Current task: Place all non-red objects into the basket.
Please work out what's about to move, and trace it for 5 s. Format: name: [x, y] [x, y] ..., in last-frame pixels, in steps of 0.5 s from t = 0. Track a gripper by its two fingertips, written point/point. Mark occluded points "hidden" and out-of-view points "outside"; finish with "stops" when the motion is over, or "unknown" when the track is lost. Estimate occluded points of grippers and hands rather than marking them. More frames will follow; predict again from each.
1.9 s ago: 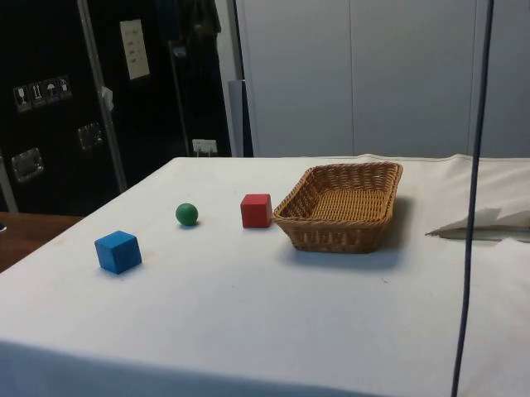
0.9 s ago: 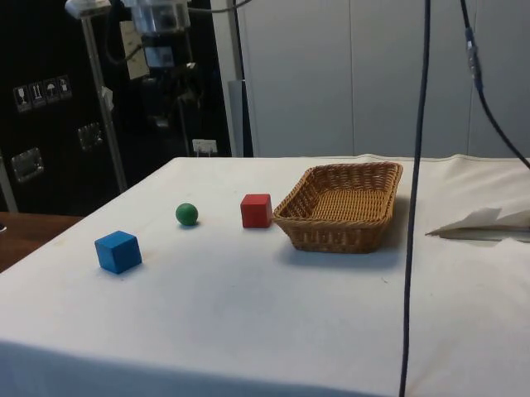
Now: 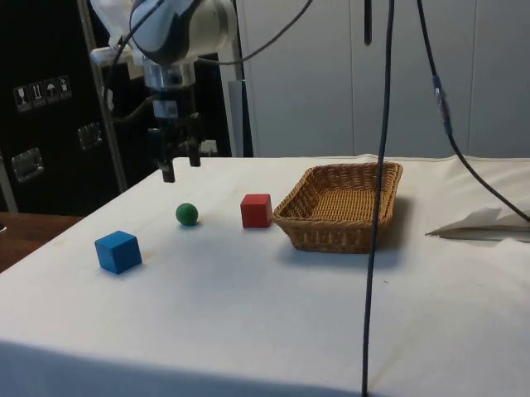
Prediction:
green ball: [187, 214] [187, 214] [187, 214] [187, 214] [188, 209] [194, 186] [212, 163] [233, 143] [261, 134] [289, 126] [316, 138]
black robot gripper: [169, 181]/[195, 165] [171, 201]/[198, 186] [172, 218]/[199, 202] [177, 220]/[195, 208] [180, 214]/[194, 206] [186, 191]/[201, 183] [205, 168]/[218, 161] [226, 147]/[238, 141] [255, 139]/[265, 133] [283, 130]/[293, 125] [311, 142]/[318, 136]

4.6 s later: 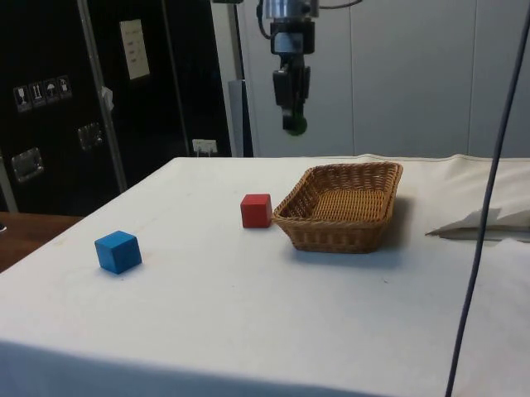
green ball: [295, 124] [321, 142] [341, 163] [348, 180] [352, 190] stops
black robot gripper: [289, 128]/[298, 123] [317, 146]/[324, 140] [337, 168]/[342, 161] [342, 183]/[348, 172] [338, 184]/[348, 169] [329, 170]/[339, 155] [315, 153]/[327, 140] [295, 140]/[310, 128] [276, 136]/[292, 124] [256, 143]/[275, 128] [225, 145]/[247, 129]

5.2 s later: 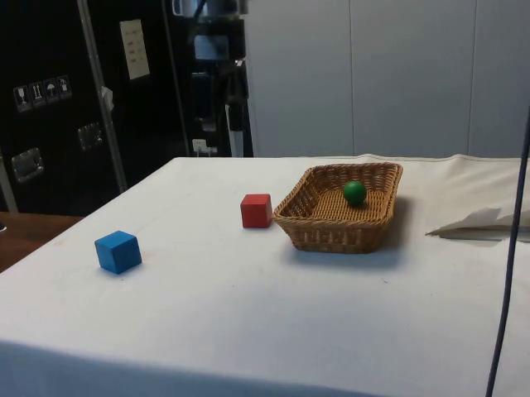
blue cube: [118, 252] [118, 252] [118, 252] [118, 252] [118, 252] [118, 252] [118, 252] [118, 252] [118, 244] [118, 236] [121, 224]
black robot gripper: [213, 146]/[236, 130] [178, 167]/[205, 149] [144, 189]/[175, 169] [120, 210]/[155, 189] [113, 226]/[148, 204] [105, 240]/[142, 217] [99, 250]/[137, 227] [92, 260]/[132, 236] [96, 252]/[130, 231] [100, 244]/[129, 226] [106, 232]/[130, 216]

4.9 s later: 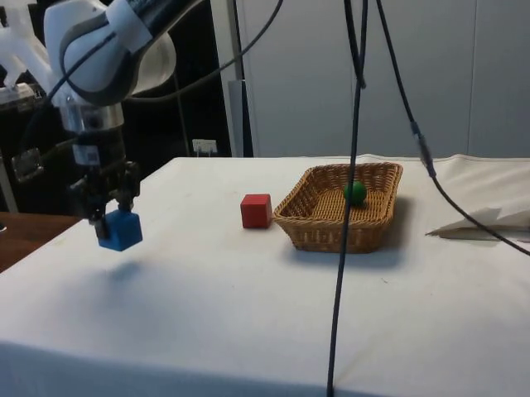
blue cube: [118, 230] [130, 201] [147, 174] [171, 152] [200, 140] [230, 127] [260, 122] [288, 124] [311, 144] [325, 171] [329, 192]
black robot gripper: [104, 237]/[128, 222] [116, 208]/[138, 194] [133, 179]/[156, 166] [157, 159]/[177, 146] [188, 146]/[206, 134] [219, 132]/[235, 122] [250, 127]/[264, 117] [280, 129]/[291, 119] [303, 150]/[313, 138] [318, 178]/[326, 165] [323, 199]/[331, 184]

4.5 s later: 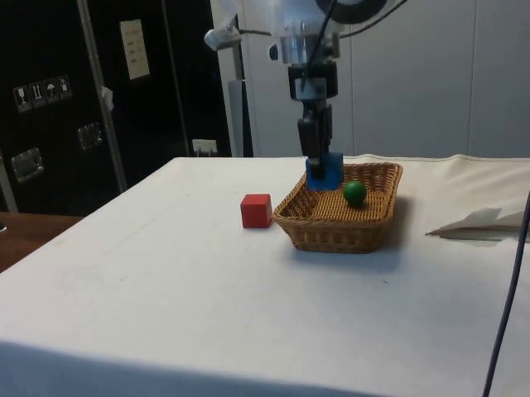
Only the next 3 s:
blue cube: [325, 171] [329, 192] [332, 206] [331, 209] stops
black robot gripper: [318, 178]/[326, 165] [323, 199]/[331, 184] [324, 208]/[332, 192] [319, 199]/[329, 181] [312, 187]/[324, 169] [295, 167]/[310, 151] [274, 158]/[291, 141]

